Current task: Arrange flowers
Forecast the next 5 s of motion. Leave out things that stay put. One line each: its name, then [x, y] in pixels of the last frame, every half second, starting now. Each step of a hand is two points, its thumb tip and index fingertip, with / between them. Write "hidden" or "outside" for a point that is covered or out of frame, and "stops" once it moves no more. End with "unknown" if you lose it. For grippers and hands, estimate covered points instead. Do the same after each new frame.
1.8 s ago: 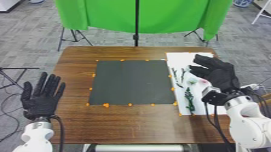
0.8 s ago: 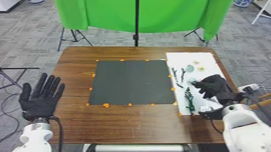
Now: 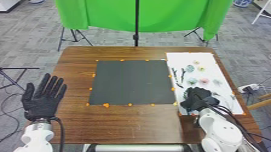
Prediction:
leafy dark green sprig: [189, 101] [188, 101] [188, 98] [153, 86] [136, 88] [118, 91] [109, 91] stops
left robot hand: [30, 84]/[47, 74] [30, 86]/[48, 77] [31, 87]/[49, 78] [32, 87]/[50, 78] [36, 85]/[54, 76] [40, 82]/[58, 73] [43, 80]/[61, 72] [44, 80]/[62, 72] [45, 80]/[63, 72] [37, 85]/[54, 76] [30, 87]/[47, 77]
right robot hand: [181, 104]/[188, 91] [185, 103]/[189, 93] [186, 98]/[191, 92] [151, 84]/[155, 77] [134, 87]/[139, 79] [118, 90]/[122, 81] [108, 90]/[113, 81] [106, 88]/[113, 79] [103, 90]/[111, 79] [150, 71]/[162, 60] [212, 71]/[227, 59]

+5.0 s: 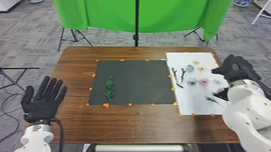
branched stem with green bud clusters: [222, 102] [222, 102] [222, 103] [213, 94] [170, 77] [151, 85] [132, 94] [129, 95] [129, 95] [125, 94] [124, 95]
left robot hand: [30, 87]/[47, 77] [28, 86]/[45, 76] [28, 87]/[45, 77] [28, 87]/[46, 78] [31, 88]/[48, 79] [36, 86]/[52, 77] [41, 84]/[56, 76] [41, 86]/[55, 79] [43, 86]/[57, 79] [46, 85]/[60, 78] [48, 85]/[62, 78]
right robot hand: [212, 71]/[227, 59] [222, 95]/[234, 82] [221, 100]/[228, 89] [213, 97]/[219, 86] [172, 79]/[178, 69] [154, 87]/[157, 75] [135, 95]/[136, 81] [133, 93]/[139, 79] [132, 97]/[137, 83] [129, 98]/[131, 86] [127, 100]/[129, 89]

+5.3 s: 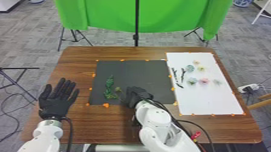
long thin green sprig: [176, 79] [176, 79] [176, 79] [176, 79] [177, 78] [173, 76] [164, 74] [159, 79] [155, 87] [147, 97] [147, 97]
short thin green sprig: [183, 75] [183, 75] hidden [182, 75] [181, 74] [176, 72] [167, 71] [163, 75] [158, 82] [152, 90] [152, 90]
left robot hand: [49, 85]/[63, 79] [45, 88]/[59, 81] [42, 90]/[57, 82] [43, 89]/[57, 82] [45, 88]/[60, 81] [47, 88]/[61, 81] [47, 88]/[61, 81] stops
right robot hand: [126, 101]/[128, 90] [142, 92]/[152, 80] [169, 76]/[182, 65] [173, 79]/[183, 68] [174, 81]/[180, 70] [170, 79]/[174, 69] [160, 79]/[165, 68] [155, 83]/[160, 72] [150, 87]/[157, 74] [145, 93]/[155, 80] [144, 99]/[153, 83]

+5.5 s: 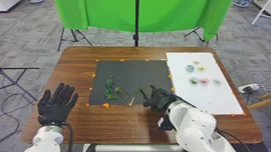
left robot hand: [48, 90]/[62, 84] [49, 91]/[63, 84] [50, 92]/[64, 85] [50, 92]/[64, 85] [50, 92]/[64, 85] [48, 92]/[62, 84] [45, 92]/[59, 84] [46, 88]/[60, 81] [47, 85]/[60, 78] stops
right robot hand: [144, 104]/[152, 87] [146, 97]/[157, 83] [153, 90]/[165, 79] [169, 86]/[178, 75] [185, 82]/[191, 71] [184, 83]/[187, 72] [137, 69]/[136, 60] [111, 79]/[109, 69] [92, 87]/[88, 77] [95, 89]/[92, 78] [99, 86]/[98, 74]

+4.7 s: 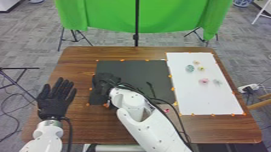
pink rose: [204, 81] [204, 81] [204, 81] [204, 81] [204, 81] hidden hidden hidden hidden hidden [108, 82]
left robot hand: [47, 85]/[61, 78] [47, 86]/[60, 80] [46, 88]/[60, 81] [43, 90]/[57, 83] [42, 90]/[56, 84] [43, 91]/[57, 84] [44, 90]/[58, 82] [47, 85]/[61, 78] [50, 81]/[64, 74] [52, 80]/[66, 73] [53, 80]/[66, 73]
right robot hand: [96, 90]/[94, 79] [101, 83]/[101, 71] [106, 76]/[108, 63] [166, 68]/[170, 56] [202, 80]/[205, 68] [192, 78]/[192, 67] [167, 71]/[166, 61] [141, 73]/[139, 63] [114, 74]/[111, 64] [104, 78]/[100, 69] [106, 80]/[102, 71]

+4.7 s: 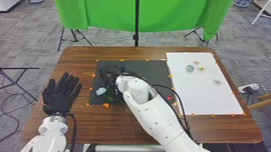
left robot hand: [53, 80]/[66, 73] [53, 80]/[66, 73] [53, 81]/[66, 74] [49, 85]/[63, 78] [50, 86]/[64, 79] [51, 87]/[65, 80] [51, 88]/[64, 81] [50, 89]/[63, 82] [47, 90]/[61, 83] stops
right robot hand: [105, 80]/[100, 71] [106, 81]/[104, 70] [103, 80]/[100, 67] [107, 80]/[107, 66] [106, 87]/[106, 75] [105, 94]/[105, 85] [115, 89]/[115, 80] [132, 77]/[134, 66] [163, 71]/[166, 60] [196, 75]/[200, 64] [210, 76]/[215, 65]

